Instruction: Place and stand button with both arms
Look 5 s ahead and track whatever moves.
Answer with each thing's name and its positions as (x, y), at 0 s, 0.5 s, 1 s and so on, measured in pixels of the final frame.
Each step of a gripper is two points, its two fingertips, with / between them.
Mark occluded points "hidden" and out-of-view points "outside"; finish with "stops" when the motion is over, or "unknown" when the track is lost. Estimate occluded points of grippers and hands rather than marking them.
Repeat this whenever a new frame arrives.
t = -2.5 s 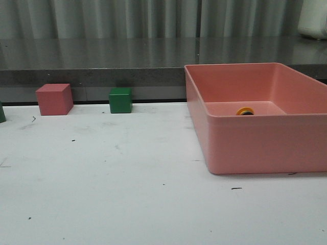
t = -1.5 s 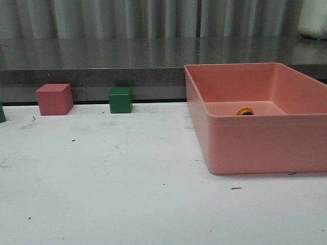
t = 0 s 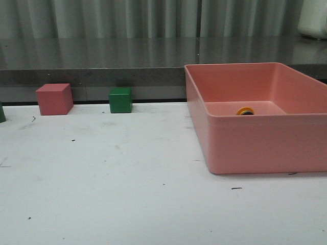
yellow push button: (248, 124) (248, 124) (248, 124) (248, 124) (258, 125) (262, 91) (186, 59) (57, 94) (88, 135) (95, 151) (95, 153)
robot's right gripper: outside outside (285, 41)/(326, 48) (229, 96)/(262, 100) (240, 127)/(260, 129) (243, 96)/(262, 99) (173, 21)/(194, 28) (37, 95)/(65, 100) (79, 139)/(102, 142) (79, 154)/(107, 157) (69, 72)/(85, 76)

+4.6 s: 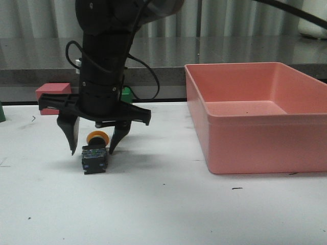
yellow push button: (95, 153) (95, 153) (95, 153) (95, 153) (95, 153) (95, 153) (95, 153) (95, 153) (95, 153) (95, 153) (92, 142)
robot's left gripper: outside outside outside outside outside outside outside (18, 76)/(57, 72) (73, 133)/(107, 130) (82, 154)/(113, 151) (88, 152)/(105, 151)
robot's right gripper: (77, 151)/(107, 154) (77, 67)/(81, 68) outside outside outside stops

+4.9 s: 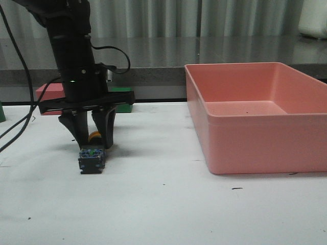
yellow push button: (93, 153) (88, 105) (65, 84) (43, 65) (48, 118) (49, 142) (47, 146) (43, 149) stops
robot's left gripper: (89, 153)/(107, 151) (85, 100)/(102, 99) (51, 62)/(68, 63) (37, 58)/(55, 59) (49, 122)/(66, 125) (49, 139)/(65, 141) (48, 146)/(65, 148) (38, 149)/(67, 154) (30, 77)/(62, 79) outside outside

